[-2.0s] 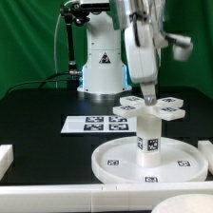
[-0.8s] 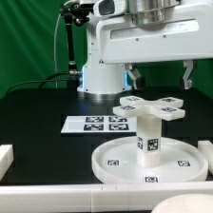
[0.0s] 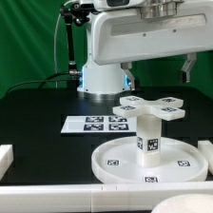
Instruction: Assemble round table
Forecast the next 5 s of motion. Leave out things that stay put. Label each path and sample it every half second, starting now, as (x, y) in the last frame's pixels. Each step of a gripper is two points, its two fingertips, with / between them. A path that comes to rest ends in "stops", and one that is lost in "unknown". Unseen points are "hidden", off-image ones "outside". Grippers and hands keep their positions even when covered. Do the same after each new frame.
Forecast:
gripper: (140, 89)/(179, 83) (144, 92)/(170, 84) (150, 93)/(163, 84) (147, 100)/(155, 90) (145, 105)/(151, 94) (145, 109)/(151, 98) (146, 114)/(151, 102) (144, 113)/(148, 104) (139, 112)/(152, 105) (135, 110)/(159, 107) (135, 109)/(162, 109)

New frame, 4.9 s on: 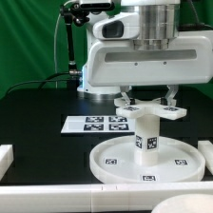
gripper: (135, 109)/(161, 108) (136, 109)/(161, 110) (142, 108)/(160, 112) (148, 108)/(156, 113) (150, 108)/(151, 114) (148, 92)/(156, 99) (146, 100)/(165, 107) (142, 102)/(176, 103) (137, 103)/(178, 99) (134, 102)/(173, 96) (140, 103)/(165, 95)

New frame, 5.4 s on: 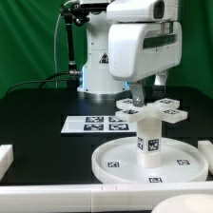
gripper: (142, 104)/(158, 96) (149, 105)/(149, 96) (149, 109)/(147, 100) (150, 114)/(149, 103) (149, 118)/(149, 108) (147, 117)/(148, 109) (137, 115)/(154, 110) (135, 114)/(158, 111) (133, 112)/(160, 112) (136, 110)/(160, 112) (143, 109)/(156, 112)

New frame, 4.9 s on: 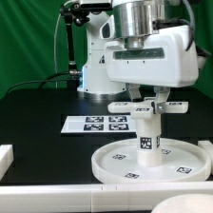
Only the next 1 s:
gripper: (141, 109)/(157, 112) (148, 109)/(154, 113) (147, 83)/(160, 86)

